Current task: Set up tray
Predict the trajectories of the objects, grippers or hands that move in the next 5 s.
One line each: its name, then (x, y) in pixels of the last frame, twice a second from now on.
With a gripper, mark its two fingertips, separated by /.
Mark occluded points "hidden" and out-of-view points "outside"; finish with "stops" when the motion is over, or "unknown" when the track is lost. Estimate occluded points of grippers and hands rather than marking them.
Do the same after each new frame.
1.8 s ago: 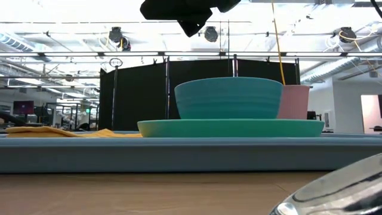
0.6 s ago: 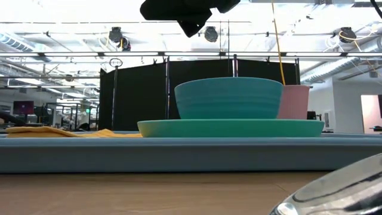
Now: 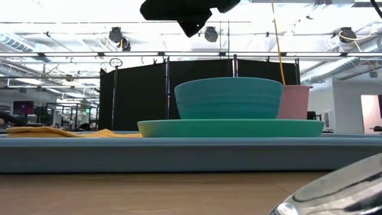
fork with orange handle: hidden hidden (8, 119) (24, 119) (43, 117) (58, 105) (66, 99) (58, 106) (64, 113) (69, 111) (68, 122)
yellow cloth napkin: (73, 134) (73, 134) (73, 134) (73, 134) (73, 134) (73, 134) (73, 134) (73, 134) (74, 136) (74, 136) (84, 136)
robot's left gripper: outside outside outside (19, 105)/(16, 106) (61, 104)/(57, 105) (68, 82)/(67, 82) (77, 87)/(75, 88) (67, 100)/(66, 100) (70, 108)/(68, 108) (78, 108)/(75, 108) (68, 122)/(67, 122)
robot's right gripper: (148, 14)/(148, 14) (148, 14)/(148, 14) (147, 13)/(147, 13) (169, 20)/(169, 20) (198, 19)/(198, 19) (195, 46)/(195, 46) (187, 61)/(187, 61) (187, 61)/(187, 61) (184, 73)/(184, 73) stops

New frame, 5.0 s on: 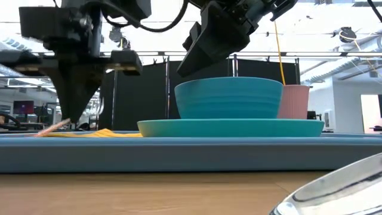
fork with orange handle: (68, 122) (71, 125) (71, 125) (64, 126) (57, 125) (54, 135) (54, 136) (64, 136) (75, 137) stops
yellow cloth napkin: (84, 136) (87, 136) (87, 136) (87, 136) (87, 136) (90, 136) (90, 136) (92, 136) (95, 136) stops
robot's left gripper: (68, 122)/(67, 122) (67, 125)/(64, 125) (74, 124)/(71, 124) (76, 123)/(72, 123) (75, 125)/(71, 125) (61, 136)/(58, 136) (68, 137)/(61, 136) (84, 139)/(73, 139) (97, 129)/(87, 130) (115, 96)/(107, 97) (131, 31)/(128, 28)
robot's right gripper: (184, 73)/(184, 73) (183, 73)/(183, 73) (183, 72)/(183, 72) (181, 75)/(181, 75) (183, 76)/(183, 76) (183, 76)/(183, 76) (184, 75)/(184, 75) (185, 74)/(185, 74) (182, 71)/(182, 71) (174, 61)/(174, 61) (139, 18)/(139, 18)

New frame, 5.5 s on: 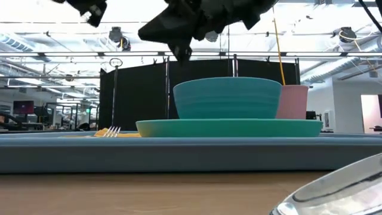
robot's right gripper: (141, 33)/(141, 35) (144, 24)/(144, 34) (125, 66)/(126, 69) (128, 96)/(128, 96) (131, 121)/(131, 121) (128, 124)/(128, 124) (126, 137)/(126, 137) (118, 132)/(118, 132) (114, 128)/(114, 128) (113, 127)/(113, 127) (111, 125)/(111, 125)

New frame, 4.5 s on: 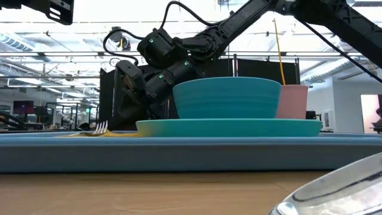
robot's left gripper: outside outside outside outside outside outside outside (84, 35)/(77, 35) (85, 76)/(82, 77) (100, 91)/(99, 91) (93, 119)/(81, 124)
robot's right gripper: (113, 127)/(113, 127) (111, 125)/(111, 125) (107, 120)/(107, 120) (92, 91)/(94, 96) (81, 68)/(84, 78) (68, 55)/(68, 56) (62, 19)/(62, 19) outside outside outside (195, 4)/(195, 4)

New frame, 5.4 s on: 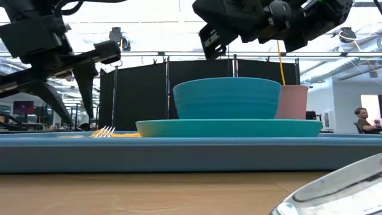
fork with orange handle: (75, 137) (75, 137) (74, 137) (73, 137) (71, 136) (71, 135) (73, 133) (76, 132) (78, 130) (81, 133) (84, 135)
robot's left gripper: (91, 116)/(73, 124) (86, 134)/(72, 139) (87, 135)/(73, 140) (84, 137)/(70, 142) (80, 139)/(65, 143) (82, 137)/(78, 138) (87, 135)/(81, 137) (93, 131)/(92, 131) (90, 130)/(90, 130) stops
robot's right gripper: (195, 6)/(195, 6) (198, 10)/(198, 10) (199, 11)/(199, 11) (195, 15)/(195, 15) stops

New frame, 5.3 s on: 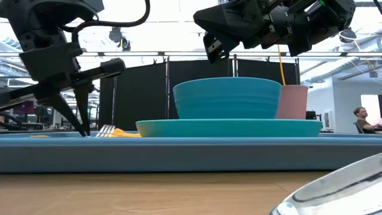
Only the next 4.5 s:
robot's left gripper: (88, 133)/(86, 134) (92, 133)/(89, 134) (108, 122)/(105, 123) (91, 130)/(90, 130) (84, 129)/(83, 129) (76, 144)/(74, 145) (89, 136)/(83, 137) (117, 79)/(113, 79) (126, 48)/(121, 46) (138, 31)/(134, 27)
robot's right gripper: (196, 16)/(196, 16) (191, 35)/(191, 35) (188, 28)/(188, 28) (187, 26)/(187, 26) (187, 26)/(187, 26) (188, 27)/(188, 27) (187, 25)/(187, 25) (187, 19)/(187, 19) (198, 10)/(198, 10) (223, 24)/(223, 24)

